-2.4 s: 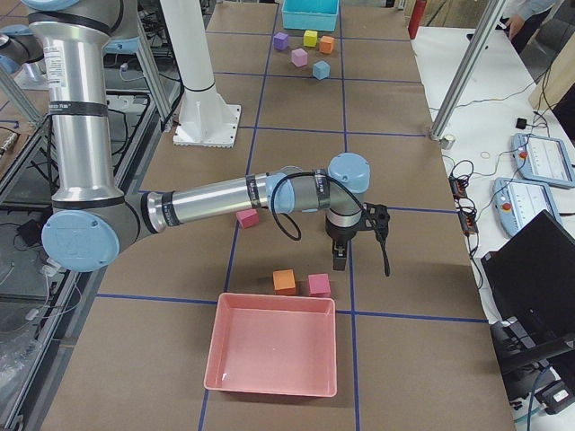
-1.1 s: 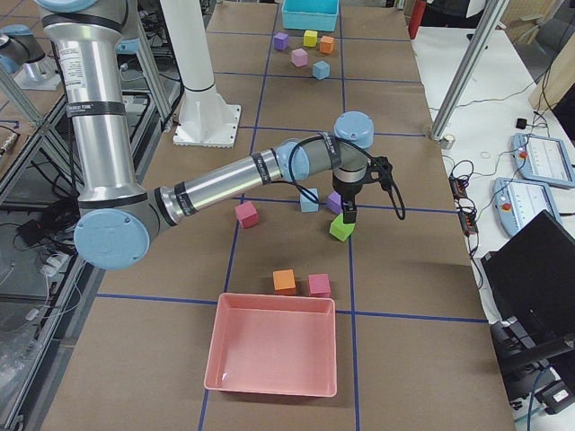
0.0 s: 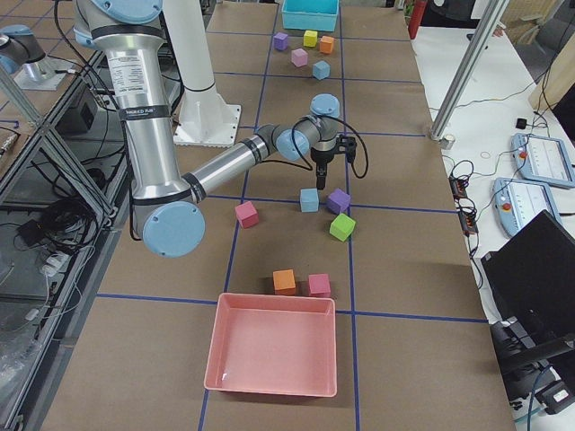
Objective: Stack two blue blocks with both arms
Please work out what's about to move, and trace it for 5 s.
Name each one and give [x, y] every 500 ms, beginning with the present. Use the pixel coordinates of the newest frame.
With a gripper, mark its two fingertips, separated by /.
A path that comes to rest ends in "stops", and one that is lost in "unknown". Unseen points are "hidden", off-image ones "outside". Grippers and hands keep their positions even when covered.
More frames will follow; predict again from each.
light blue block: [309, 200] [309, 200] [309, 200] [309, 200] [309, 200] [309, 200] [309, 200] [309, 199] [309, 196] [309, 193] [310, 185]
robot's right gripper: [321, 169]/[320, 188] [316, 173]/[317, 192] [314, 176]/[317, 195] [312, 179]/[315, 197] [310, 183]/[314, 201] [312, 186]/[316, 204] [313, 190]/[317, 208] [311, 191]/[314, 208] [308, 191]/[311, 207] [308, 190]/[311, 202] [309, 181]/[312, 193]

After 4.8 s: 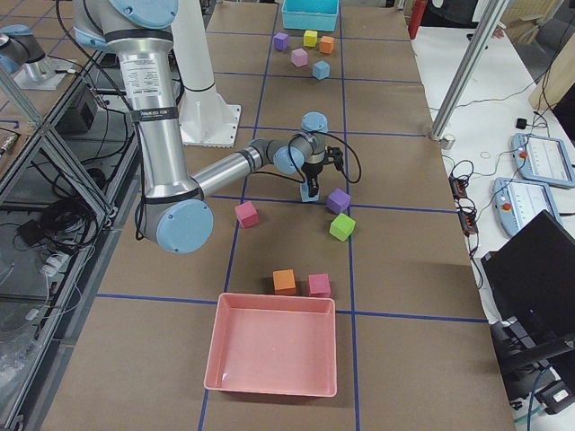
light blue block: [309, 191] [311, 175] [313, 159] [314, 145] [314, 136] [314, 128] [310, 124] stops
robot's right gripper: [309, 184]/[312, 196] [312, 171]/[315, 182] [314, 153]/[316, 164] [316, 138]/[316, 148] [319, 129]/[318, 139] [315, 123]/[314, 132] [310, 118]/[309, 127] [309, 118]/[308, 127] [309, 119]/[308, 128] [309, 117]/[308, 129] [312, 108]/[311, 122]

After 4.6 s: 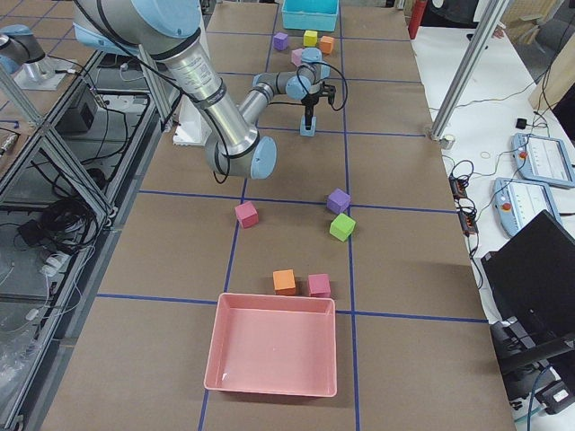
robot's left gripper: outside outside outside/[345, 8] [337, 19]/[342, 27] [326, 43]/[333, 52] [321, 52]/[328, 60] [322, 54]/[329, 63] [322, 55]/[329, 64] [320, 57]/[327, 66] [317, 59]/[325, 68] [316, 60]/[323, 70]
robot's right gripper: [309, 115]/[308, 129] [314, 105]/[313, 120] [325, 116]/[324, 134] [334, 135]/[335, 154] [336, 140]/[337, 160] stops

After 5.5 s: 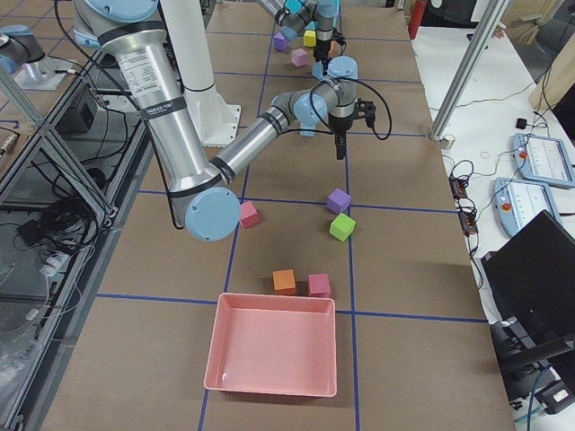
light blue block: [321, 70] [321, 70] [320, 72] [320, 74] [319, 76] [320, 79] [321, 82] hidden hidden hidden hidden
robot's left gripper: [317, 64]/[324, 73] [317, 67]/[324, 73] [318, 68]/[323, 73] [318, 67]/[323, 72] [317, 73]/[321, 77] [320, 77]/[322, 83] [323, 81]/[323, 87] [324, 92]/[324, 100] [316, 101]/[315, 108] [310, 106]/[309, 114] [308, 108]/[307, 116]

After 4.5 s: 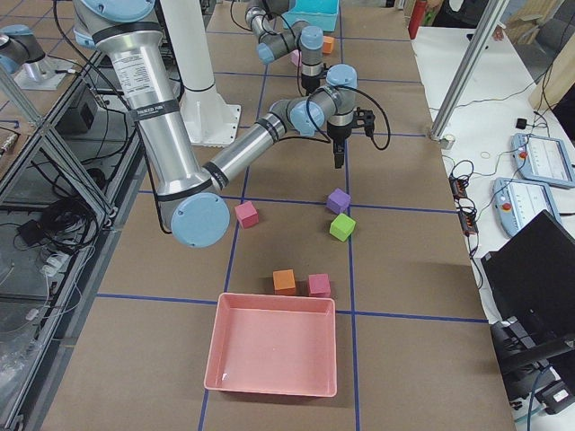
robot's left gripper: [310, 106]/[309, 114] [308, 108]/[307, 116] [309, 109]/[307, 116] [309, 109]/[307, 116] [310, 110]/[308, 117] [310, 110]/[308, 117] [310, 110]/[308, 117] [310, 108]/[308, 117] [311, 105]/[308, 115] [317, 97]/[314, 108] [327, 69]/[324, 78]

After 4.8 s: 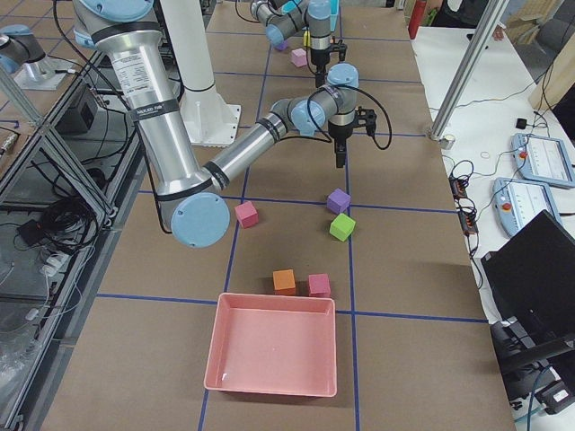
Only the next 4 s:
robot's left gripper: [322, 83]/[320, 93] [335, 49]/[331, 59] [347, 15]/[341, 25] outside/[342, 5] outside outside outside stops
robot's right gripper: [339, 146]/[340, 166] [346, 165]/[349, 187] [352, 199]/[353, 224] [352, 239]/[353, 268] [348, 256]/[349, 287] [351, 259]/[353, 290] [342, 267]/[344, 299] [339, 268]/[340, 300] [338, 270]/[339, 301]

